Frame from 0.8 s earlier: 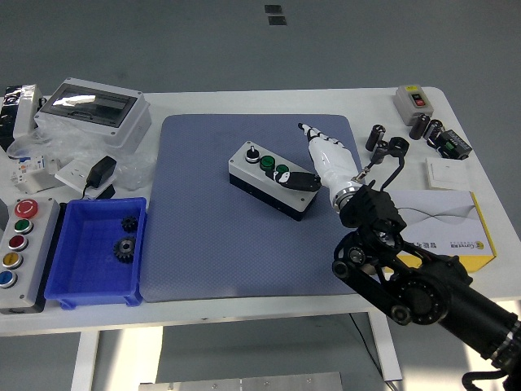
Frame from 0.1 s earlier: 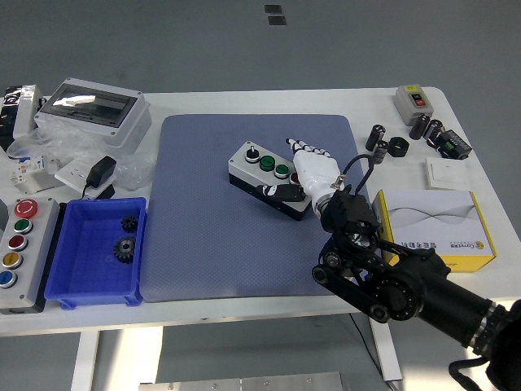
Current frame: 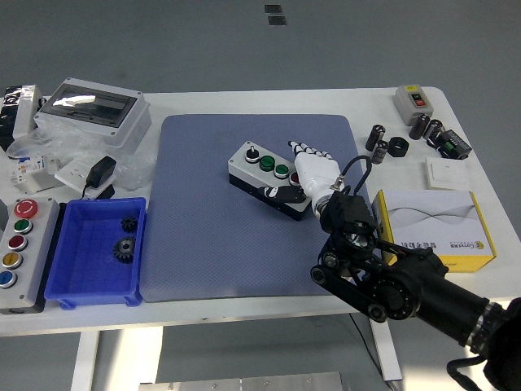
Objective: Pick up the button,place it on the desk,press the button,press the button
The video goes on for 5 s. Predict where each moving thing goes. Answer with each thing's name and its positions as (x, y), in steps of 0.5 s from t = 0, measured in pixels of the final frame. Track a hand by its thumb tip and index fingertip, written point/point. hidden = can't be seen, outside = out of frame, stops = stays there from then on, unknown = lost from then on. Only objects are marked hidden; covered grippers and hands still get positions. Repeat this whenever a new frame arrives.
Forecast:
grey four-button control box: (274, 180) (274, 180) (275, 180) (271, 174) (255, 173) (257, 216) (262, 223) (266, 222) (272, 223) stops
white and black robot hand: (260, 191)/(290, 143) (256, 200)/(283, 152) (263, 201)/(287, 151) (264, 195)/(285, 145) (251, 195)/(263, 144) (262, 237)/(255, 185) (267, 243)/(259, 193) (267, 239)/(263, 192) (276, 224)/(270, 187) (290, 214)/(278, 179) (317, 210)/(307, 174)

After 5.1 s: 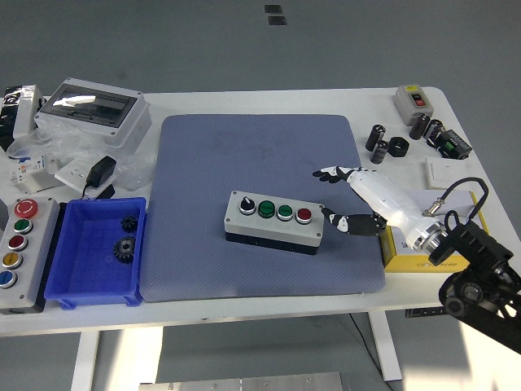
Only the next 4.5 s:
white and black robot hand: (322, 209)/(314, 173) (318, 195)/(319, 147) (303, 217)/(295, 192) (303, 218)/(286, 200) (300, 228)/(287, 213) (300, 192)/(287, 175) (410, 125)/(407, 111) (514, 78)/(504, 67) (519, 87)/(500, 71) (519, 95)/(493, 79)

